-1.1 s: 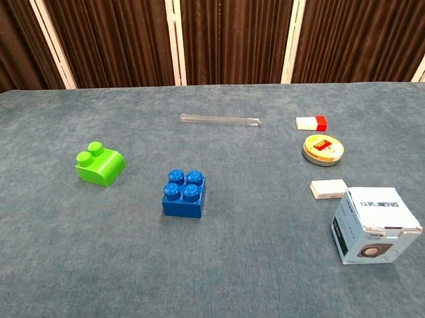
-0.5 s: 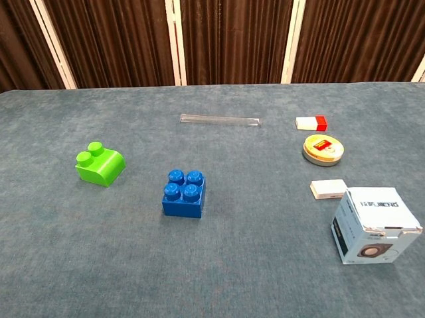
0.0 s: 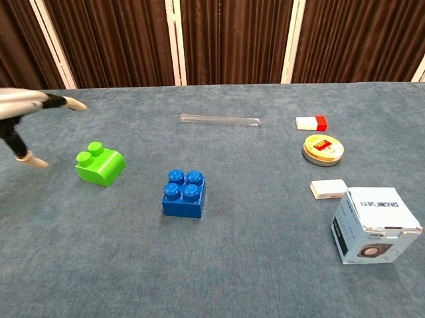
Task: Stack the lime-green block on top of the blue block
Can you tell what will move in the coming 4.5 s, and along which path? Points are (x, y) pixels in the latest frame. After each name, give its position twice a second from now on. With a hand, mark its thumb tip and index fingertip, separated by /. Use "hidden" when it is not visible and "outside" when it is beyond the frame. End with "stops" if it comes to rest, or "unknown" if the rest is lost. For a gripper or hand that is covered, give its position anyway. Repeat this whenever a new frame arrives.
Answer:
lime-green block: (100, 165) (100, 165) (102, 168) (122, 146) (164, 156) (181, 174) (181, 176) stops
five-fingered robot hand: (47, 166)/(86, 109) (85, 178)/(118, 133) (104, 183)/(122, 154) (125, 160)/(142, 129) (170, 173)/(186, 140) (189, 192)/(203, 159) (191, 194)/(203, 162) (191, 198)/(204, 165) (189, 195)/(211, 151) (185, 189)/(220, 127)

